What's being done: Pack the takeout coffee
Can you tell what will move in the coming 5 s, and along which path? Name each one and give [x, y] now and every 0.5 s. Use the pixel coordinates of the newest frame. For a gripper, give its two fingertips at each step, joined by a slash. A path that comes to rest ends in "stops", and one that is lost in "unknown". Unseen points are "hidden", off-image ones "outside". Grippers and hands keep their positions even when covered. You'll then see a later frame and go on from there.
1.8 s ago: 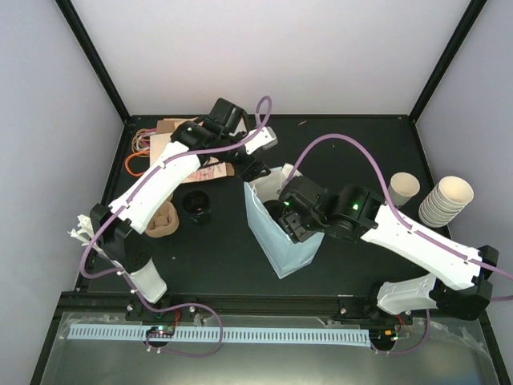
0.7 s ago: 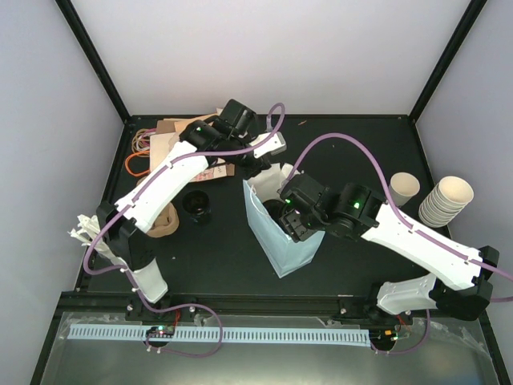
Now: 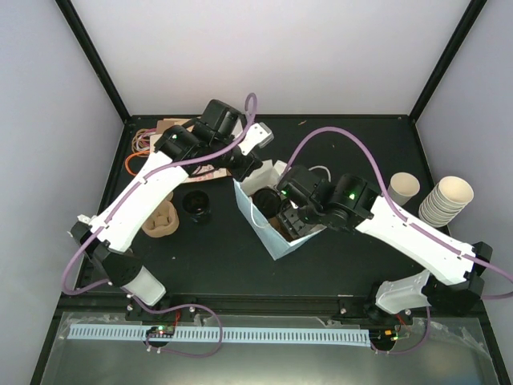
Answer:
light blue paper bag: [276, 209] [268, 223] [265, 238] [261, 230] [258, 239] [262, 247] [261, 246] [263, 249] [266, 251] [260, 264] [260, 274]
coffee cup with black lid: [267, 203] [258, 218] [254, 236] [250, 227] [256, 230] [258, 238] hidden [262, 241] [258, 242] [249, 256] [242, 267]
left gripper: [253, 174]/[258, 170] [248, 193]/[251, 189] [239, 209]/[240, 205] [238, 201]/[240, 197] [232, 210]/[233, 206] [235, 223]/[236, 219] [236, 225]/[236, 221] [235, 227]/[236, 223] [238, 235]/[229, 219] [227, 216]/[232, 201] [234, 207]/[242, 196]
right gripper: [287, 235]/[298, 227] [282, 242]/[291, 230] [277, 250]/[284, 237] [271, 253]/[279, 241] [267, 259]/[276, 245] [271, 261]/[279, 248] [270, 261]/[278, 247] [272, 264]/[280, 250] [275, 264]/[282, 250] [272, 271]/[275, 256] [269, 275]/[270, 260]

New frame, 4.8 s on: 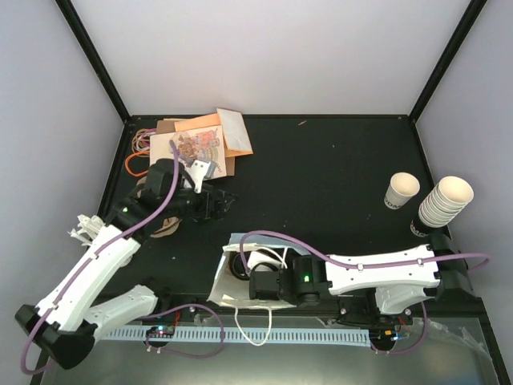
coffee cup with black lid: [243, 265] [242, 271] [241, 276] [245, 274] hidden hidden hidden hidden hidden hidden hidden
left gripper: [229, 209]/[238, 197] [240, 205]/[248, 196] [251, 203]/[257, 197] [256, 210]/[262, 205] [258, 208]/[265, 204] [259, 201]/[264, 197] [259, 205]/[265, 202] [259, 212]/[265, 208] [257, 215]/[263, 211] stops
right gripper: [269, 274]/[271, 259] [268, 276]/[270, 260] [268, 276]/[269, 261] [272, 274]/[272, 260] [269, 274]/[269, 259] [264, 272]/[266, 258] [264, 269]/[265, 255] [265, 267]/[265, 252] [264, 266]/[264, 251] stops

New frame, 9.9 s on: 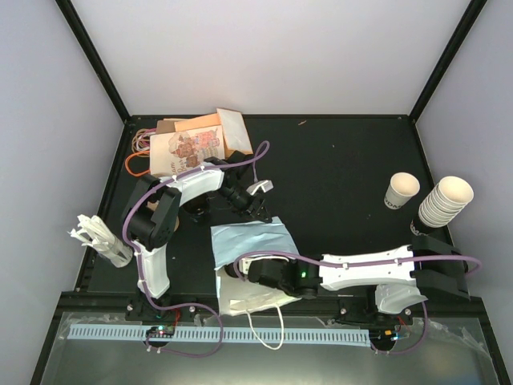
left gripper: [267, 223]/[272, 220] [267, 223]/[272, 219] [268, 222]/[273, 219] [269, 222]/[273, 219] [269, 223]/[274, 220] [270, 223]/[275, 220] [271, 224]/[276, 221] [271, 225]/[276, 222] [272, 228]/[277, 225] [276, 230]/[280, 226] [275, 211]/[280, 206]

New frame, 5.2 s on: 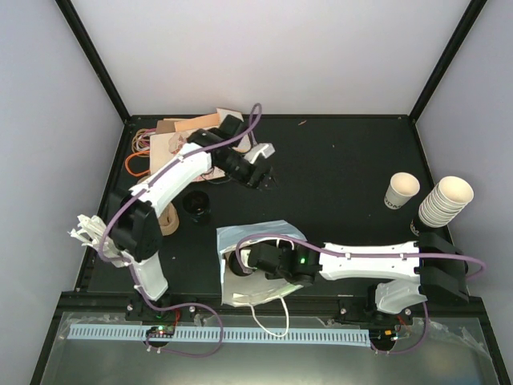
light blue paper bag: [261, 262] [264, 261] [267, 259] [266, 258] [259, 235] [258, 228] [257, 225] stops
coffee cup with black lid: [240, 262] [243, 259] [247, 259] [248, 260] [249, 247] [247, 240] [246, 237] stops
left gripper: [271, 191]/[277, 184] [257, 175]/[263, 169] [245, 183]/[251, 177] [241, 187]/[247, 181] [232, 194]/[240, 187] [226, 197]/[234, 189] [224, 199]/[231, 191] [223, 200]/[230, 192] [222, 202]/[229, 194] [224, 205]/[231, 197] [224, 207]/[232, 199]
right gripper: [265, 264]/[268, 249] [268, 269]/[270, 254] [270, 271]/[272, 256] [271, 270]/[272, 255] [269, 252]/[271, 239] [263, 240]/[269, 231] [258, 228]/[268, 227] [258, 218]/[268, 222] [260, 218]/[269, 220] [265, 212]/[272, 214] [272, 211]/[278, 212]

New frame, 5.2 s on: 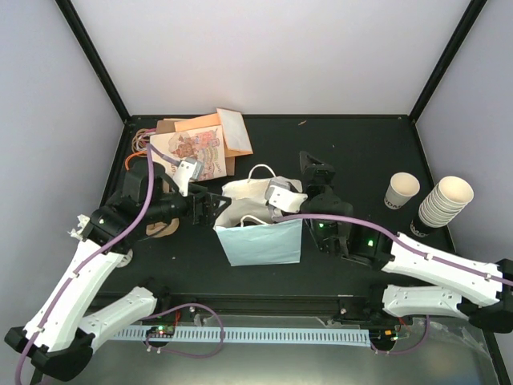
light blue paper bag: [259, 222] [259, 222] [259, 222] [259, 222] [260, 222] [261, 221] [270, 205] [279, 190] [286, 185] [293, 180] [293, 180]
coffee cup with black lid: [246, 236] [246, 236] [246, 236] [246, 236] [246, 235] [246, 233] [256, 211] [266, 190] [274, 183] [281, 176] [281, 176]
left gripper: [224, 207]/[232, 200] [223, 211]/[230, 203] [222, 215]/[229, 207] [221, 219]/[228, 211] [221, 218]/[227, 210] [220, 217]/[226, 209] [218, 215]/[224, 207] [216, 212]/[223, 204] stops
right gripper: [277, 213]/[282, 213] [273, 206]/[281, 210] [270, 200]/[279, 207] [266, 193]/[277, 205] [267, 177]/[275, 186] [268, 169]/[274, 175] [285, 149]/[290, 156] [302, 131]/[305, 140] [313, 131]/[316, 140] [323, 131]/[326, 140] [325, 129]/[327, 140]

